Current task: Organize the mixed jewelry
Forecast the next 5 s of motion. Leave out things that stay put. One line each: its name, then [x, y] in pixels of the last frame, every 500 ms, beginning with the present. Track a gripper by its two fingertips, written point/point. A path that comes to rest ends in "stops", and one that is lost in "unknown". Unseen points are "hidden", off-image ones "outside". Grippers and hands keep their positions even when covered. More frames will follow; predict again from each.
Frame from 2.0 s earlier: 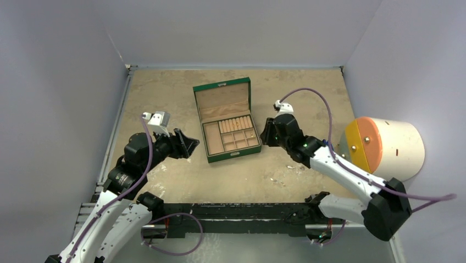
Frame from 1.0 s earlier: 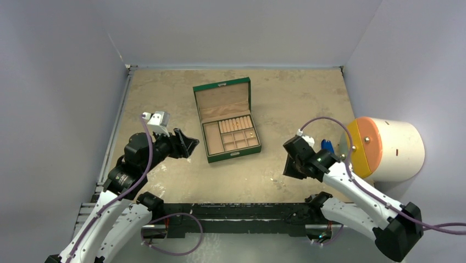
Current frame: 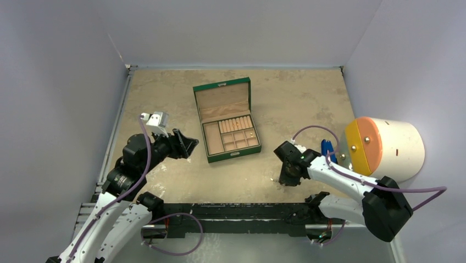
small silver earring: [281, 182] [281, 182] [279, 179] [277, 169] hidden hidden hidden hidden [239, 136] stops
robot's right gripper: [281, 183]/[285, 184] [281, 184]/[283, 184] [281, 182]/[281, 182] [277, 157]/[277, 157] [259, 137]/[259, 137] [242, 129]/[242, 129] [240, 131]/[240, 131] [241, 134]/[241, 134] [240, 132]/[243, 132] [258, 145]/[261, 145] [274, 169]/[277, 169]

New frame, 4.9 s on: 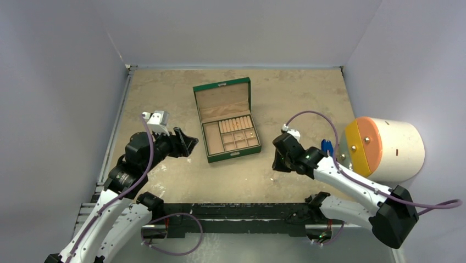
small silver earring: [273, 179] [273, 179] hidden hidden hidden hidden hidden hidden [237, 135] stops
robot's right gripper: [273, 166]/[276, 166] [273, 175]/[277, 175] [271, 180]/[275, 180] [270, 181]/[270, 181] [269, 178]/[269, 178] [260, 154]/[260, 154] [246, 130]/[246, 130] [240, 131]/[240, 131] [238, 129]/[242, 129] [264, 137]/[269, 138] [291, 161]/[295, 163]

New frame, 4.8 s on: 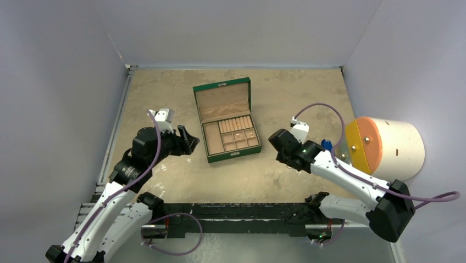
robot's right gripper: [282, 154]/[287, 156] [300, 162]/[304, 164] [302, 163]/[306, 166] [301, 163]/[304, 165] [300, 163]/[303, 166] [301, 165]/[301, 165] [300, 164]/[300, 164] [292, 146]/[292, 146] [270, 133]/[270, 133] [251, 136]/[251, 136] [252, 138]/[252, 138]

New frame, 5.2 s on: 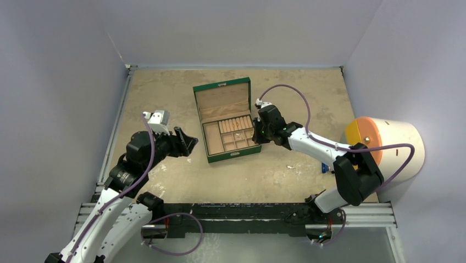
robot's right gripper: [253, 138]/[253, 138] [255, 140]/[257, 140] [275, 147]/[279, 147] [289, 163]/[294, 165] [286, 160]/[292, 162] [286, 160]/[293, 163] [284, 161]/[292, 164] [282, 164]/[288, 167] [281, 168]/[283, 168] [281, 168]/[281, 168] [272, 156]/[272, 156]

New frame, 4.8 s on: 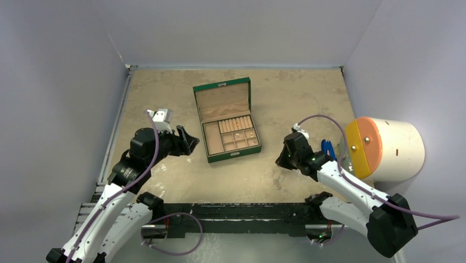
robot's left gripper: [184, 138]/[198, 139] [184, 138]/[198, 139] [184, 138]/[198, 139] [184, 138]/[198, 139] [184, 138]/[198, 139] [184, 138]/[198, 139] [179, 138]/[194, 137] [167, 122]/[184, 119] [167, 110]/[179, 102] [187, 97]/[195, 88] [196, 104]/[203, 97]
robot's right gripper: [277, 162]/[277, 162] [263, 142]/[263, 142] [250, 140]/[250, 140] [249, 140]/[249, 140] [249, 141]/[250, 142] [249, 139]/[254, 139] [255, 134]/[261, 135] [263, 138]/[268, 138] [261, 145]/[267, 145] [265, 147]/[271, 147] [267, 148]/[273, 147]

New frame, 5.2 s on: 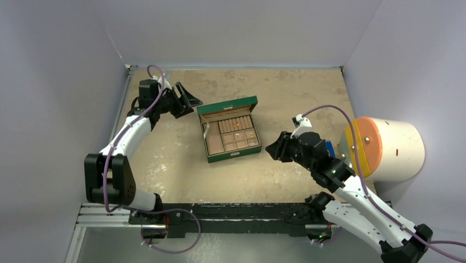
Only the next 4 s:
robot's left gripper: [193, 109]/[202, 102] [194, 121]/[203, 117] [206, 130]/[209, 129] [217, 140]/[217, 140] [223, 143]/[224, 143] [224, 143]/[224, 143] [219, 144]/[225, 144] [202, 128]/[220, 130] [177, 123]/[196, 122]
robot's right gripper: [266, 148]/[273, 147] [266, 142]/[272, 143] [256, 136]/[256, 136] [240, 135]/[240, 135] [232, 142]/[232, 142] [233, 145]/[233, 145] [239, 147]/[240, 147] [252, 142]/[272, 140] [286, 136]/[306, 141]

